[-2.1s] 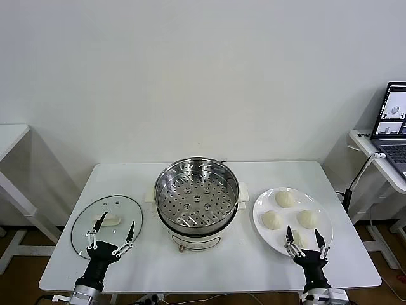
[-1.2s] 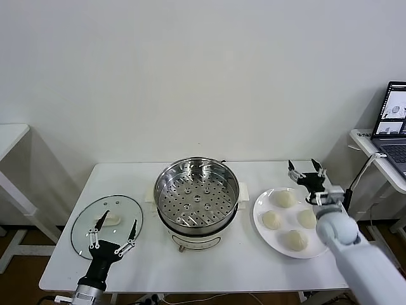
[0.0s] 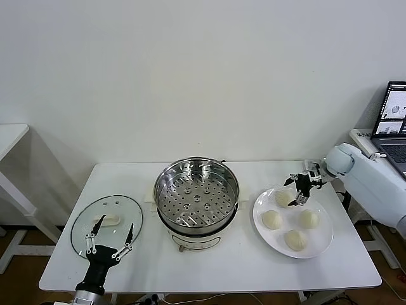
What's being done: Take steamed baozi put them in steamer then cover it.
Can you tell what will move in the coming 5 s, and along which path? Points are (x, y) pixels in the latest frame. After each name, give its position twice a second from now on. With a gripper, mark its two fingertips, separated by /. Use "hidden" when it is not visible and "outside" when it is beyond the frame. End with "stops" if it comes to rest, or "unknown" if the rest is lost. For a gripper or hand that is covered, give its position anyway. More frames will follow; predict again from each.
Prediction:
white baozi: (285, 199) (285, 199) (284, 197) (275, 184) (246, 154) (208, 163) (202, 171) (195, 179) stops
robot's right gripper: (290, 188)/(294, 208) (288, 191)/(294, 210) (287, 190)/(292, 206) (272, 165)/(281, 181) (227, 147)/(244, 159) (197, 163)/(217, 168) (191, 174)/(211, 178) (188, 176)/(211, 180) (218, 156)/(239, 169) (267, 187)/(280, 207) (272, 208)/(280, 228)

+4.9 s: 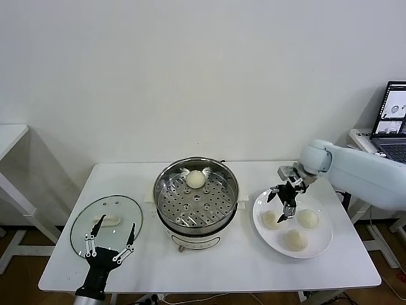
white baozi: (272, 220) (272, 219) (267, 213) (247, 182) (215, 176) (193, 184) (184, 192) (174, 199) stops
robot's right gripper: (272, 206)/(281, 227) (271, 210)/(277, 230) (272, 204)/(278, 220) (245, 166)/(255, 182) (202, 172)/(212, 187) (181, 184)/(190, 199) (173, 190)/(183, 207) (181, 182)/(193, 201) (254, 170)/(268, 190) (291, 209)/(304, 231) (292, 227)/(305, 250)

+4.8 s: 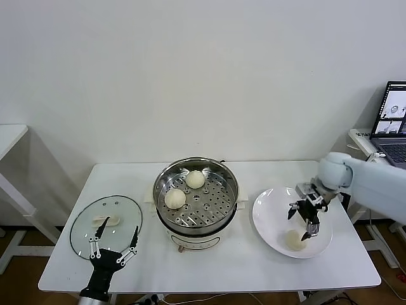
white baozi: (296, 240) (295, 240) (292, 229) (262, 193) (226, 187) (208, 203) (201, 214) stops
robot's right gripper: (293, 223)/(306, 245) (293, 231)/(304, 252) (290, 221)/(300, 238) (250, 172)/(267, 186) (210, 189)/(231, 192) (197, 210)/(217, 206) (195, 218)/(215, 213) (193, 205)/(217, 201) (241, 160)/(261, 176) (299, 184)/(309, 204) (312, 206)/(320, 226)

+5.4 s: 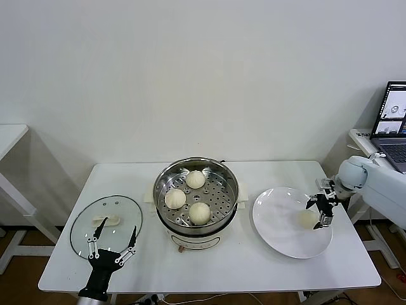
white baozi: (308, 219) (307, 219) (298, 191) (254, 180) (226, 180) (219, 186) (218, 189) (218, 190) stops
robot's left gripper: (105, 219)/(136, 228) (106, 219)/(136, 228) (109, 216)/(139, 226) (109, 216)/(139, 225) (108, 214)/(139, 224) (106, 214)/(137, 223) (105, 214)/(136, 223) (104, 213)/(134, 222) (101, 210)/(132, 218) (91, 199)/(124, 206) (79, 188)/(111, 196)
robot's right gripper: (311, 210)/(318, 230) (311, 210)/(316, 227) (297, 180)/(303, 196) (249, 165)/(258, 180) (225, 173)/(235, 188) (220, 179)/(229, 193) (221, 180)/(230, 194) (217, 179)/(229, 197) (206, 163)/(216, 184) (210, 100)/(202, 124) (277, 108)/(253, 120)

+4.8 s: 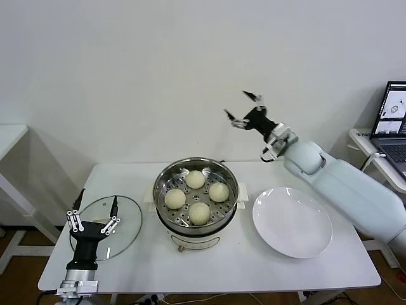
glass lid with white handle: (107, 227) (107, 227) (107, 227) (107, 227) (107, 227) (107, 227) (106, 227) (105, 227) (94, 211) (113, 182) (146, 175)
robot's left gripper: (83, 191)/(116, 198) (78, 192)/(106, 202) (88, 212)/(104, 224) (95, 216)/(105, 228) (98, 210)/(106, 222) (99, 204)/(106, 216) (100, 204)/(106, 214) (104, 209)/(105, 212) (94, 199)/(95, 201) (89, 155)/(91, 157) (158, 154)/(160, 156)
robot's right gripper: (253, 94)/(232, 111) (299, 143)/(274, 147) (311, 183)/(286, 182) (314, 197)/(289, 196) (314, 202)/(288, 201) (312, 204)/(287, 203) (312, 203)/(287, 202) stops

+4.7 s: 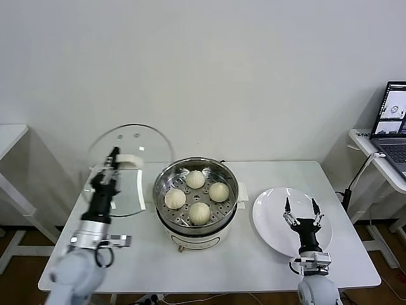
glass lid with white handle: (130, 170) (156, 178) (182, 185) (197, 190) stops
robot's left gripper: (115, 148)/(117, 150) (177, 159)/(178, 162) (192, 164)/(193, 166) (195, 166)/(195, 168) (194, 168)/(194, 171) (194, 169)/(194, 171) (192, 166)/(193, 175) (187, 166)/(191, 184) (160, 149)/(177, 169) (107, 153)/(135, 165) (87, 168)/(116, 175)
robot's right gripper: (315, 201)/(290, 199) (312, 202)/(287, 200) (310, 203)/(285, 202) (309, 204)/(284, 202) (308, 203)/(284, 202) (309, 203)/(284, 202) (308, 202)/(284, 201) (309, 199)/(285, 198) (311, 199)/(286, 198) (310, 201)/(285, 199) (306, 206)/(281, 204)

